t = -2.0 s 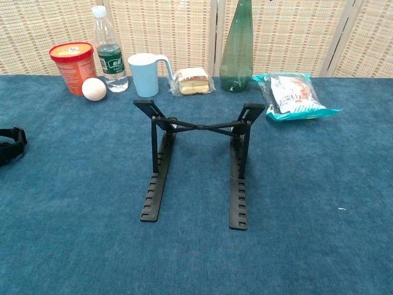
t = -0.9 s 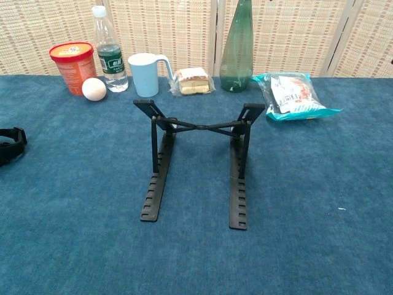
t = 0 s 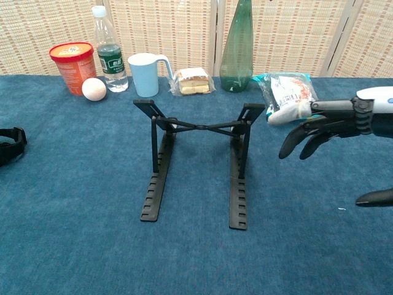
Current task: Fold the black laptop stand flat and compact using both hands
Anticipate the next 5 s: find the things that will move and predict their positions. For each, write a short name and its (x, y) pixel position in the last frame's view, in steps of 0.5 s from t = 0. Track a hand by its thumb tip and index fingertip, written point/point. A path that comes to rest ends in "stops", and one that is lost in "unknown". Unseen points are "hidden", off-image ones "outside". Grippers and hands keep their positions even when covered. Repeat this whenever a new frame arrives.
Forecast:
black laptop stand: (199, 154) (199, 154) (195, 141) (197, 127) stops
right robot hand: (357, 202)/(269, 120) (284, 194)/(222, 130) (237, 145)/(198, 93) (217, 101)/(194, 53) (218, 97)/(199, 52) (245, 124)/(220, 79) (247, 135)/(228, 96) (246, 139)/(230, 103) (244, 136)/(227, 101) (236, 127)/(212, 83) (197, 117)/(160, 60)

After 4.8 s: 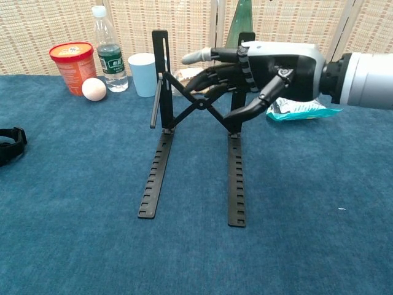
black laptop stand: (198, 124) (198, 124) (198, 124) (198, 124) (198, 123) (198, 123) (198, 123) (198, 123) (197, 133) (196, 152) (194, 170)
right robot hand: (224, 119)/(183, 60) (156, 116)/(127, 60) (135, 123)/(119, 75) (123, 128)/(117, 87) (127, 124)/(125, 86) (131, 80)/(113, 26) (219, 35)/(196, 10) (261, 7)/(239, 0) (272, 7)/(238, 5) (305, 41)/(250, 12) (332, 116)/(258, 25)

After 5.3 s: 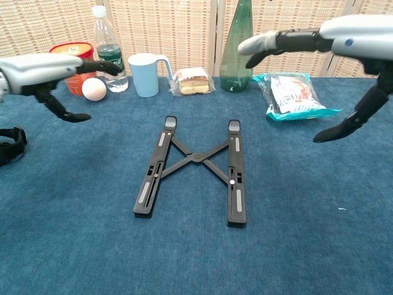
black laptop stand: (194, 170) (194, 170) (194, 170) (194, 170) (194, 170) (194, 170) (194, 169) (192, 161) (191, 159) stops
left robot hand: (90, 117)/(121, 71) (136, 135)/(163, 96) (147, 145)/(173, 107) (147, 148)/(171, 111) (150, 149)/(173, 112) (153, 151)/(175, 113) (155, 151)/(178, 114) (154, 148)/(180, 117) (154, 151)/(182, 119) (156, 154)/(184, 122) (151, 150)/(178, 116)
right robot hand: (314, 140)/(239, 49) (289, 171)/(219, 100) (279, 184)/(216, 124) (265, 192)/(204, 136) (254, 196)/(195, 144) (247, 196)/(188, 146) (246, 195)/(183, 147) (236, 191)/(174, 140) (226, 185)/(164, 134) (216, 180)/(154, 127) (214, 177)/(151, 124)

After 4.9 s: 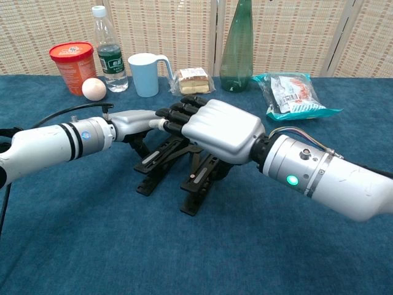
left robot hand: (156, 154)/(184, 121) (133, 135)/(154, 95) (112, 121)/(130, 81) (100, 119)/(117, 79) (99, 121)/(115, 80) (99, 121)/(115, 82) (98, 122)/(114, 82) (100, 122)/(117, 82) (101, 121)/(118, 80) (79, 117)/(95, 73) (48, 112)/(62, 65)
right robot hand: (212, 176)/(150, 124) (224, 181)/(158, 125) (223, 184)/(152, 145) (218, 184)/(150, 155) (215, 187)/(151, 159) (212, 185)/(149, 158) (208, 182)/(148, 156) (205, 174)/(159, 157) (206, 165)/(152, 144) (243, 143)/(180, 98) (292, 116)/(241, 55)

